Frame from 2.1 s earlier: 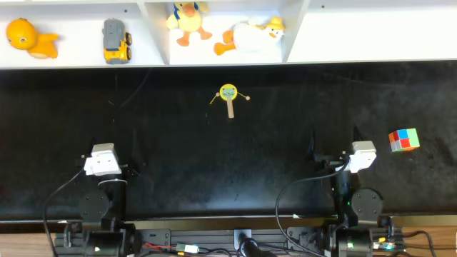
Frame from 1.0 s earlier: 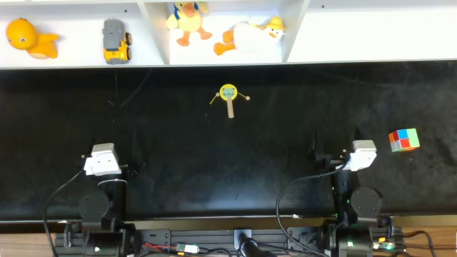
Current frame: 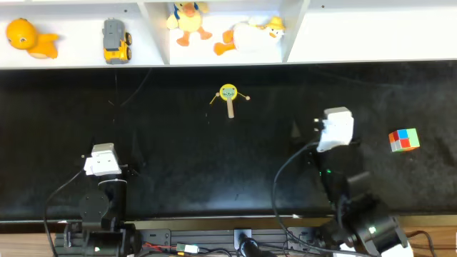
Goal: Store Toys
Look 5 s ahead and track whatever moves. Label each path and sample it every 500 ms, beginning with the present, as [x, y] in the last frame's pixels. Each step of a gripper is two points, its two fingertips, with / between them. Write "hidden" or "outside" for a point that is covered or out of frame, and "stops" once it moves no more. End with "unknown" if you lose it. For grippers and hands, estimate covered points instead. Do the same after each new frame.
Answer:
robot's right gripper: [293, 126]/[334, 120] [270, 134]/[310, 132] [249, 126]/[287, 131] [238, 125]/[274, 130] [224, 120]/[259, 125] [218, 112]/[252, 115] [218, 118]/[252, 119] [216, 117]/[248, 114] [217, 119]/[245, 115] [224, 117]/[241, 115] [228, 116]/[238, 115]

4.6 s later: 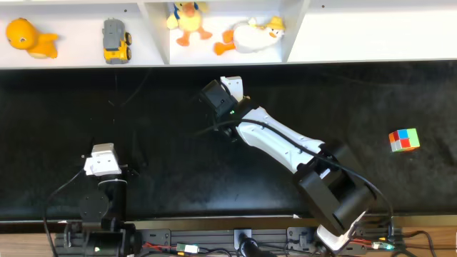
yellow rattle drum with wooden handle: [229, 98] [229, 98] [229, 98] [229, 98] [229, 98] hidden hidden hidden [306, 114] [330, 109] [340, 90]
robot's right gripper: [225, 116]/[240, 115] [228, 116]/[238, 115] [226, 116]/[238, 114] [226, 115]/[238, 114] [229, 116]/[234, 115] [230, 117]/[233, 116] [241, 125]/[244, 124] [257, 128]/[261, 128] [295, 138]/[299, 138] [323, 136]/[327, 136] [333, 115]/[337, 116]

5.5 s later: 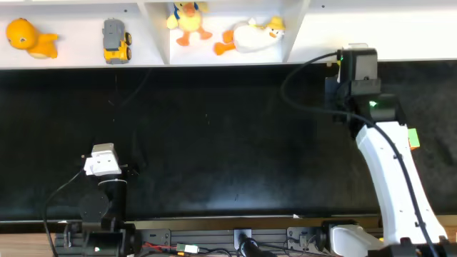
yellow rattle drum with wooden handle: [345, 67] [338, 49] [332, 35] [324, 25] [321, 23] [319, 23] [316, 27] stops
robot's right gripper: [342, 87]/[346, 87] [336, 70]/[340, 70] [330, 57]/[334, 57] [320, 48]/[324, 47] [319, 46]/[323, 45] [315, 46]/[319, 45] [314, 48]/[320, 47] [310, 49]/[322, 47] [306, 54]/[325, 51] [305, 71]/[336, 68] [312, 93]/[349, 89]

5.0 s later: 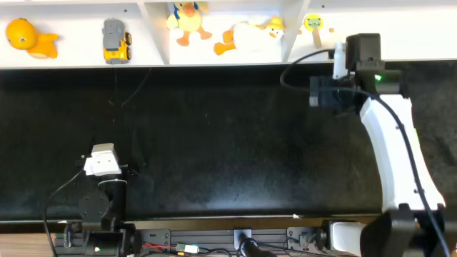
robot's right gripper: [312, 93]/[349, 89] [323, 123]/[362, 119] [326, 129]/[366, 126] [326, 128]/[366, 124] [347, 134]/[388, 135] [384, 160]/[427, 163] [398, 163]/[442, 162] [415, 160]/outside [401, 144]/[439, 136] [385, 141]/[419, 129] [385, 144]/[420, 136]

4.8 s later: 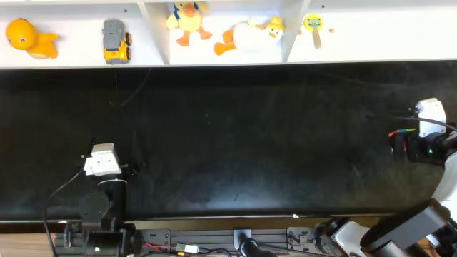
multicoloured puzzle cube: [404, 140] [404, 140] [404, 140] [404, 140] [404, 140] [404, 140] [404, 140] [404, 141] [416, 136] [425, 103] [422, 80]
robot's right gripper: [388, 141]/[423, 132] [388, 148]/[423, 143] [390, 152]/[424, 147] [385, 148]/[418, 140] [386, 145]/[419, 140] [387, 143]/[418, 140] [394, 143]/[413, 142] [396, 143]/[413, 143] [405, 139]/[424, 138] [413, 106]/[434, 104] [410, 85]/[431, 82]

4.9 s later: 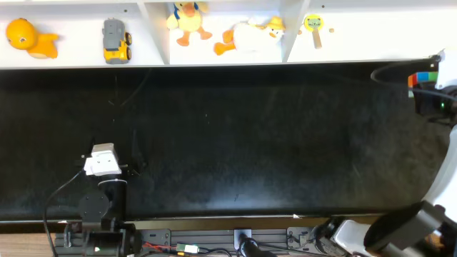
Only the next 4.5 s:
multicoloured puzzle cube: [424, 85] [412, 61] [411, 50] [402, 42] [395, 37] [391, 35] [387, 32] stops
robot's right gripper: [412, 89]/[433, 86] [402, 67]/[422, 63] [400, 56]/[420, 51] [386, 49]/[405, 44] [388, 41]/[406, 37] [382, 38]/[401, 34] [375, 37]/[398, 33] [371, 42]/[404, 36] [370, 47]/[407, 40] [367, 59]/[406, 53]

